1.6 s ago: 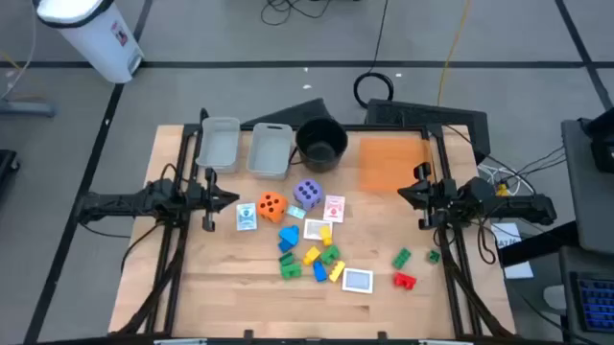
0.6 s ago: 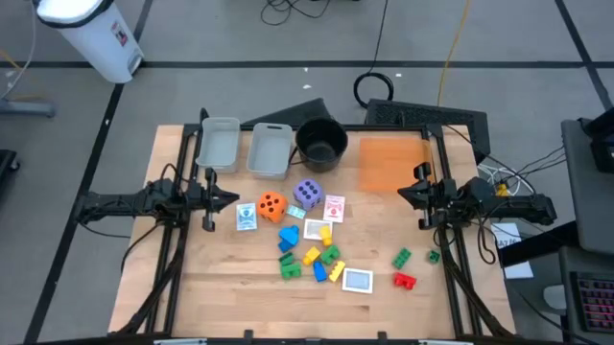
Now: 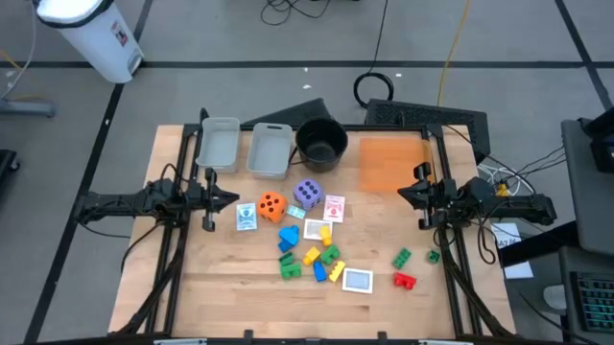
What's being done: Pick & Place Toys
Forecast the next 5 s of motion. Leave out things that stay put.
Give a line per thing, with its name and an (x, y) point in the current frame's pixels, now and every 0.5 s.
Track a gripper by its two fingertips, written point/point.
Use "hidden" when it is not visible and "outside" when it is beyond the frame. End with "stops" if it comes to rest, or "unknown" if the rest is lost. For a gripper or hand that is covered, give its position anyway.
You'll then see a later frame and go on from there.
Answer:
robot's left gripper: (241, 197)/(241, 199) (241, 197)/(241, 199) (241, 197)/(241, 199) (241, 197)/(241, 199) (203, 166)/(202, 168) (230, 161)/(230, 162) (277, 175)/(278, 176) (285, 183)/(286, 186) (283, 167)/(284, 177) stops
robot's right gripper: (396, 192)/(396, 192) (399, 189)/(399, 188) (392, 175)/(393, 175) (372, 166)/(372, 166) (364, 162)/(364, 161) (360, 170)/(360, 170) (346, 182)/(346, 182) (350, 166)/(350, 165) (352, 158)/(349, 153) (357, 220)/(358, 210) (397, 244)/(399, 233)

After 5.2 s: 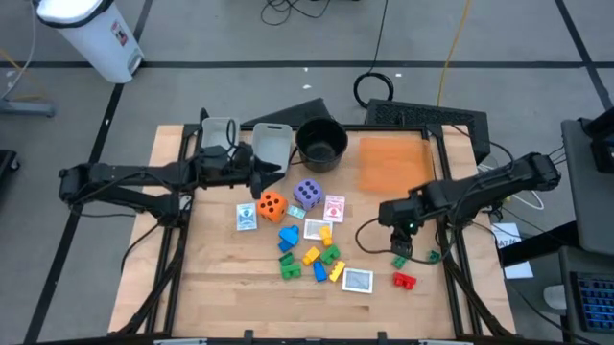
green toy brick: (401, 258) (401, 258) (401, 258) hidden hidden hidden hidden (371, 246) (349, 227) (330, 203) (324, 189)
robot's left gripper: (283, 168)/(286, 176) (283, 177)/(287, 185) (291, 187)/(295, 195) (299, 188)/(302, 195) (299, 188)/(302, 195) (299, 188)/(302, 195) (299, 188)/(302, 195) (299, 188)/(302, 195) (301, 184)/(304, 192) (297, 169)/(301, 182) (308, 188)/(314, 192)
robot's right gripper: (394, 246)/(395, 236) (412, 268)/(407, 257) (406, 260)/(399, 249) (409, 265)/(396, 251) (413, 260)/(399, 246) (409, 260)/(398, 249) (408, 257)/(401, 250) (393, 254)/(387, 246) (352, 233)/(348, 224) (327, 211)/(325, 202) (324, 194)/(323, 183)

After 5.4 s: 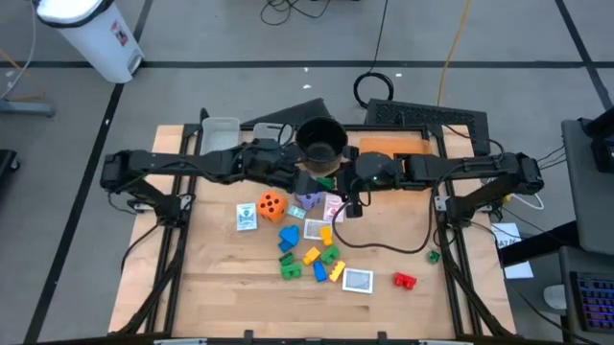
green toy brick: (325, 183) (325, 184) (325, 184) (325, 182) (325, 179) (326, 174) (327, 168) (328, 163) (312, 151) (293, 140) (271, 132)
robot's left gripper: (324, 186)/(329, 188) (322, 177)/(327, 178) (321, 181)/(325, 182) (322, 181)/(327, 183) (322, 180)/(324, 181) (323, 178)/(326, 179) (326, 167)/(327, 168) (325, 165)/(327, 166) (318, 156)/(319, 156) (283, 138)/(286, 139) (266, 131)/(270, 133)
robot's right gripper: (326, 191)/(325, 180) (326, 190)/(325, 179) (327, 189)/(326, 179) (326, 186)/(326, 175) (326, 186)/(326, 174) (331, 182)/(331, 169) (333, 178)/(334, 166) (331, 170)/(333, 157) (335, 161)/(339, 149) (339, 164)/(342, 152) (333, 171)/(336, 160)

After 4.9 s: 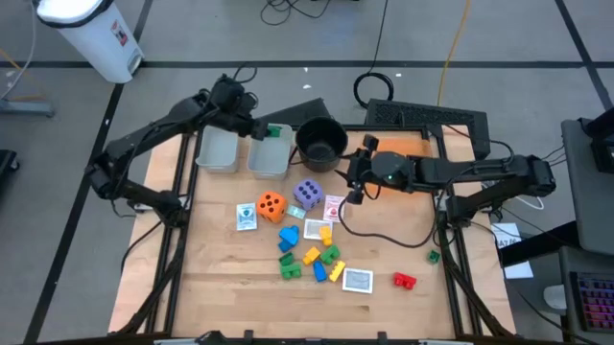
green toy brick: (271, 131) (271, 135) hidden hidden hidden hidden hidden hidden (274, 150) stops
robot's left gripper: (267, 131)/(271, 132) (267, 136)/(270, 138) (277, 127)/(279, 131) (278, 127)/(280, 131) (278, 130)/(279, 134) (280, 133)/(280, 138) (280, 136)/(280, 141) (282, 133)/(283, 141) (273, 132)/(275, 141) (275, 125)/(278, 131) (264, 155)/(268, 161)
robot's right gripper: (335, 170)/(338, 159) (332, 150)/(339, 141) (347, 135)/(353, 129) (357, 143)/(362, 138) (360, 141)/(364, 138) (362, 146)/(366, 143) (361, 148)/(365, 144) (361, 148)/(365, 144) (361, 148)/(365, 144) (355, 152)/(358, 148) (353, 154)/(355, 150)

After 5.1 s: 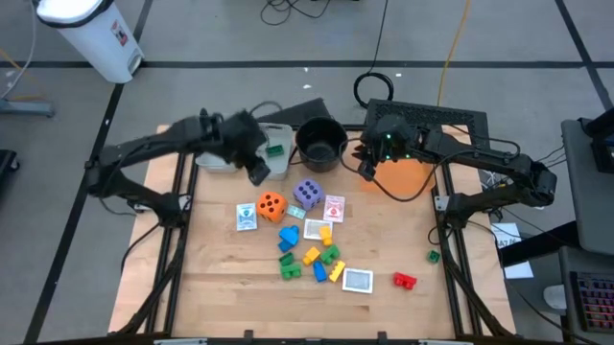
large orange die: (272, 206) (272, 206) (272, 206) (272, 206) (272, 206) (274, 207) (278, 209) (281, 212) (276, 213) (271, 204) (262, 184)
robot's left gripper: (265, 166)/(269, 171) (264, 189)/(270, 194) (260, 192)/(268, 196) (253, 198)/(269, 205) (256, 194)/(273, 201) (262, 199)/(278, 206) (266, 203)/(281, 210) (268, 210)/(281, 216) (269, 209)/(278, 212) (265, 199)/(272, 202) (256, 180)/(262, 181)

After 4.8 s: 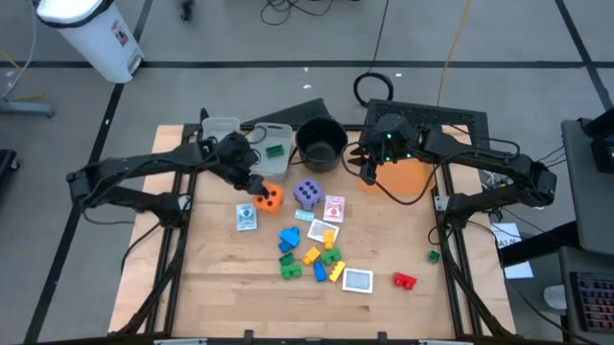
large orange die: (269, 197) (250, 163) (225, 133) (221, 132) (216, 127) (213, 126) (215, 129) (219, 134) stops
robot's left gripper: (261, 191)/(268, 193) (241, 157)/(247, 158) (211, 132)/(219, 133) (211, 131)/(220, 131) (207, 126)/(217, 126) (204, 122)/(214, 123) (210, 126)/(219, 128) (214, 131)/(223, 133) (216, 130)/(225, 132) stops

